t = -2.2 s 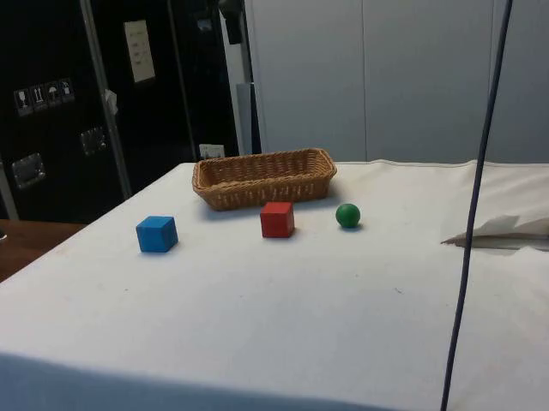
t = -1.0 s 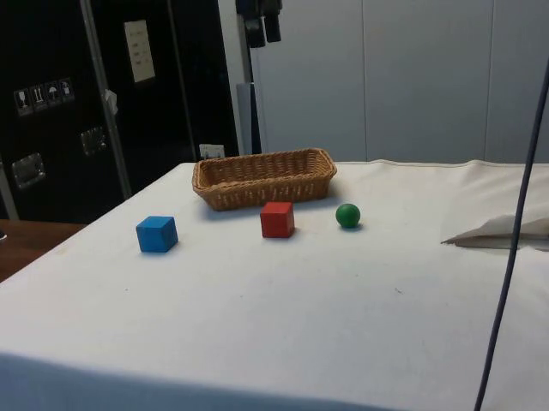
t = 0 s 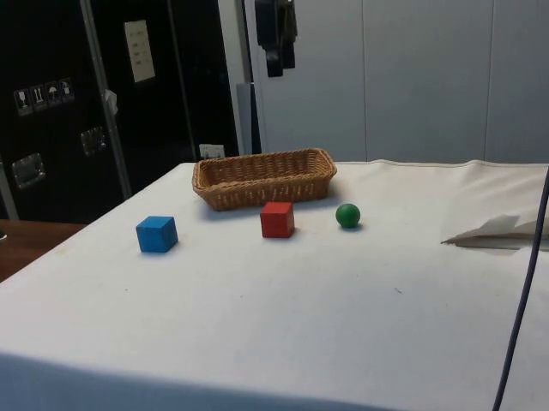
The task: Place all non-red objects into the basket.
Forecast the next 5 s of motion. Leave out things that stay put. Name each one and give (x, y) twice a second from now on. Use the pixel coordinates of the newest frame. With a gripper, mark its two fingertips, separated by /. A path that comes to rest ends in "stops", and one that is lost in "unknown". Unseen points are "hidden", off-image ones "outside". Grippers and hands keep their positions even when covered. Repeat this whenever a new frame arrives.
black two-finger gripper: (275, 74)/(288, 67) (262, 95)/(277, 85) (249, 115)/(265, 103) (231, 134)/(249, 120) (194, 149)/(215, 134) (162, 163)/(184, 149) (144, 176)/(167, 161) (139, 181)/(162, 167) (138, 192)/(162, 177) (136, 208)/(159, 192) (129, 221)/(154, 204)

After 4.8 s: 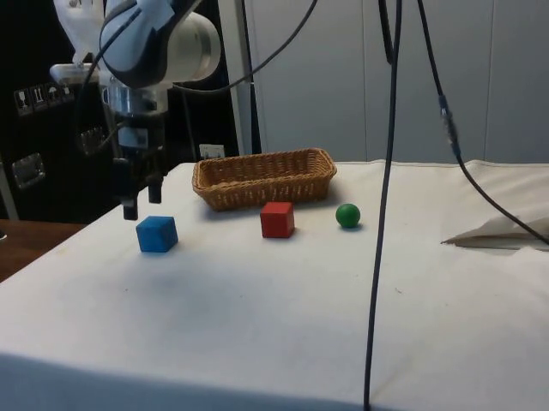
blue cube: (157, 234) (157, 234) (157, 234) (157, 234) (157, 234) (156, 228) (155, 215) (155, 199) (161, 178) (173, 160) (188, 150)
black two-finger gripper: (130, 218)/(155, 202) (127, 225)/(151, 207) (136, 229)/(160, 211) (139, 238)/(162, 220) (141, 243)/(162, 226) (143, 238)/(159, 225) (141, 224)/(157, 211) (141, 208)/(156, 196) (147, 188)/(163, 177) (160, 169)/(176, 159) (176, 159)/(191, 149)

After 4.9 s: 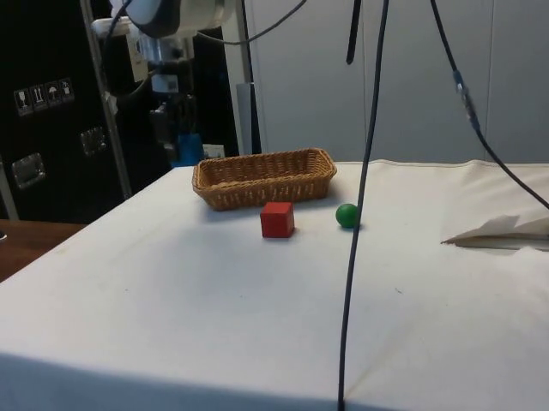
blue cube: (185, 150) (201, 150) (216, 151) (226, 158) (232, 168) (235, 176) stops
black two-finger gripper: (173, 159)/(188, 149) (189, 159)/(203, 149) (205, 158)/(219, 148) (216, 165)/(229, 155) (221, 175)/(234, 166) (222, 179)/(237, 168) (220, 172)/(238, 159) (222, 160)/(240, 148) (229, 146)/(248, 133) (240, 134)/(259, 123) (249, 125)/(267, 114)

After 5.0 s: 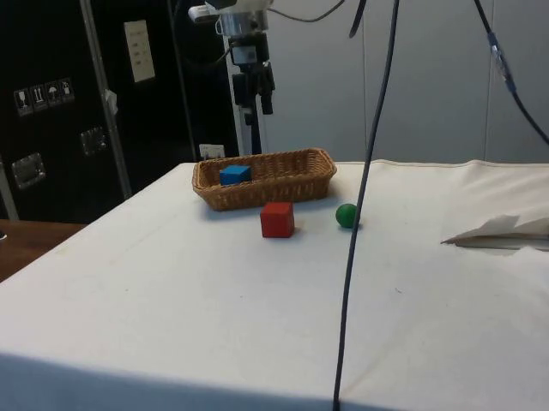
black two-finger gripper: (250, 124)/(268, 113) (263, 114)/(280, 105) (278, 103)/(294, 95) (294, 90)/(309, 83) (301, 84)/(317, 78) (294, 92)/(311, 85) (290, 106)/(307, 99) (297, 118)/(313, 111) (304, 130)/(318, 123) (313, 144)/(323, 135) (321, 159)/(329, 147)

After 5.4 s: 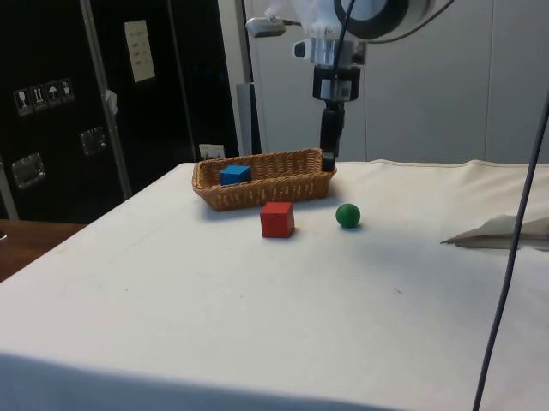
green ball: (347, 216) (347, 216) (347, 216) (347, 216) (348, 216) (348, 218) (343, 206) (329, 187) (309, 166) (290, 148) (275, 143)
black two-finger gripper: (328, 170)/(333, 157) (337, 189)/(340, 173) (342, 207)/(345, 188) (342, 220)/(345, 201) (343, 229)/(345, 211) (344, 232)/(346, 218) (339, 220)/(342, 207) (323, 200)/(328, 188) (303, 178)/(309, 167) (284, 160)/(290, 150) (269, 154)/(276, 145)

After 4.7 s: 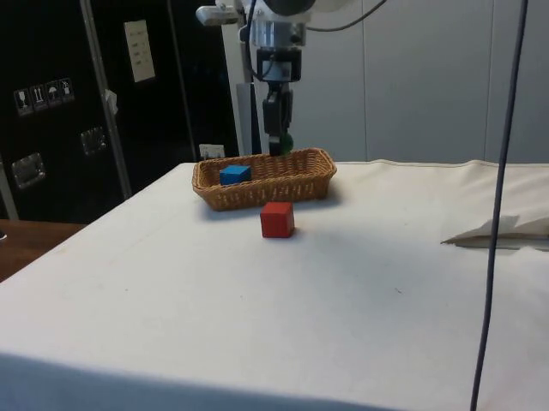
green ball: (281, 143) (271, 143) (275, 145) (278, 157) (280, 169) (280, 184) stops
black two-finger gripper: (275, 155)/(282, 146) (264, 154)/(272, 145) (269, 155)/(277, 146) (272, 167)/(280, 158) (275, 178)/(282, 169) (274, 181)/(285, 168) (273, 178)/(286, 164) (262, 156)/(276, 143) (252, 139)/(267, 127) (245, 128)/(261, 118) (241, 123)/(258, 114)

